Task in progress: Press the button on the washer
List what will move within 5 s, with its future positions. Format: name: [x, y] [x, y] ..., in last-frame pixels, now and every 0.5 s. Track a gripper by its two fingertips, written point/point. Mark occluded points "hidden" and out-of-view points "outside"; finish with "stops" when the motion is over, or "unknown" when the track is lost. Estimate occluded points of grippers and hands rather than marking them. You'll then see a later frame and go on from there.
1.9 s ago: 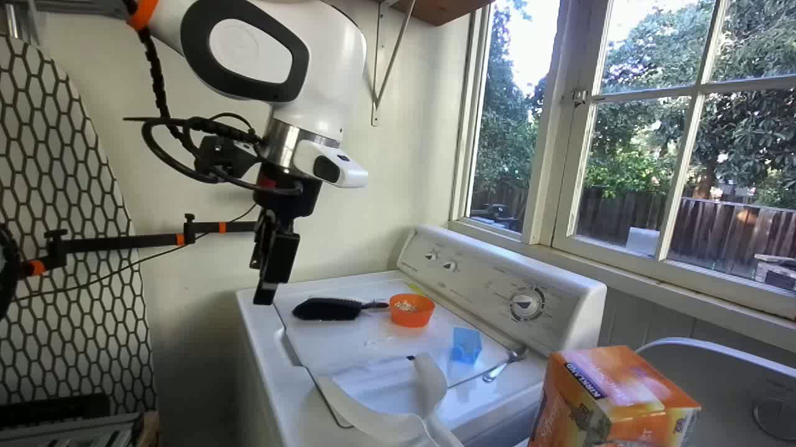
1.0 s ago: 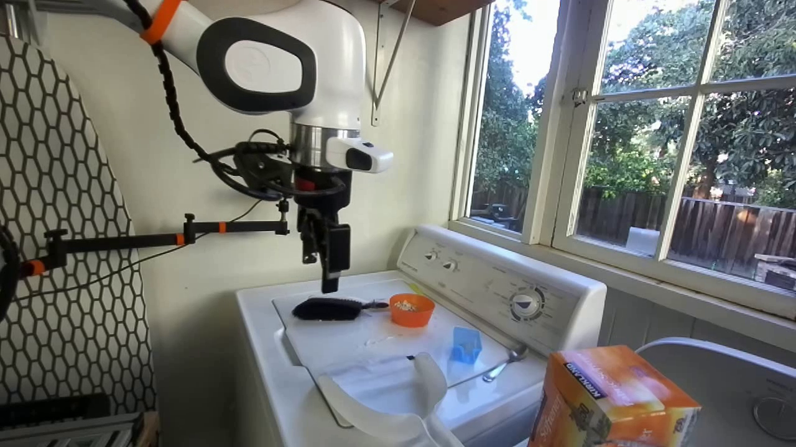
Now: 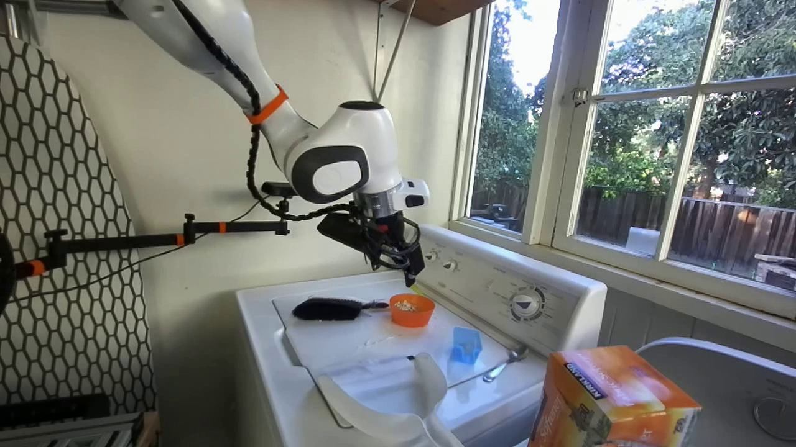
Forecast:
gripper: [409, 284]/[377, 270] [440, 284]/[408, 270] [458, 285]/[427, 272] [470, 283]/[440, 271] [474, 289]/[445, 276] [477, 293]/[452, 279] [479, 291]/[455, 277] [488, 291]/[467, 279] [485, 284]/[477, 280] [480, 282]/[480, 282] [483, 283]/[483, 283]

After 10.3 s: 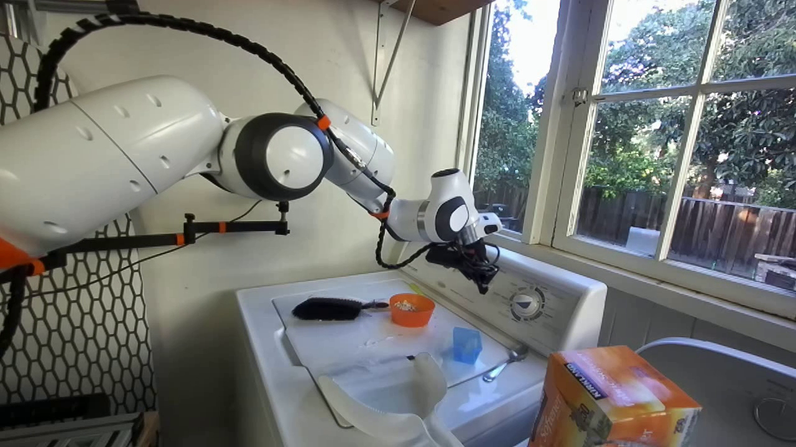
gripper: [485, 292]/[485, 292] [486, 289]/[485, 289] [486, 289]/[486, 289] [487, 287]/[486, 287] [486, 290]/[486, 290] [488, 290]/[487, 290] [488, 284]/[488, 284] [487, 288]/[487, 288] [488, 290]/[487, 290] [487, 287]/[487, 287] [483, 271]/[482, 271]

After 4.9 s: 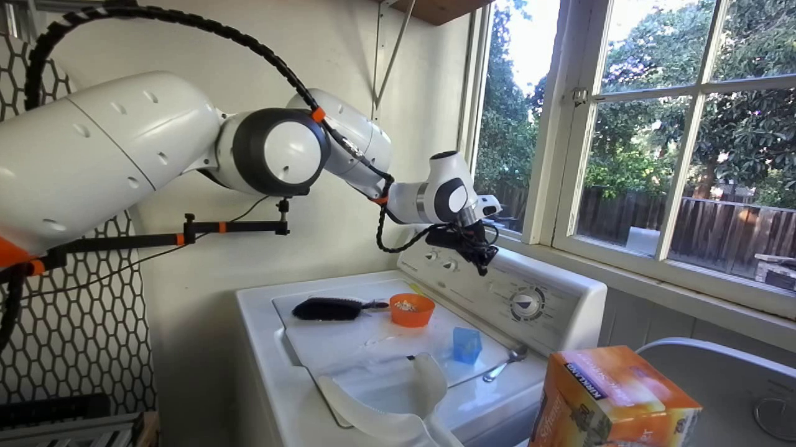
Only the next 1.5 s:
gripper: [485, 274]/[485, 274] [475, 269]/[475, 269] [471, 269]/[465, 267] [474, 267]/[456, 261]

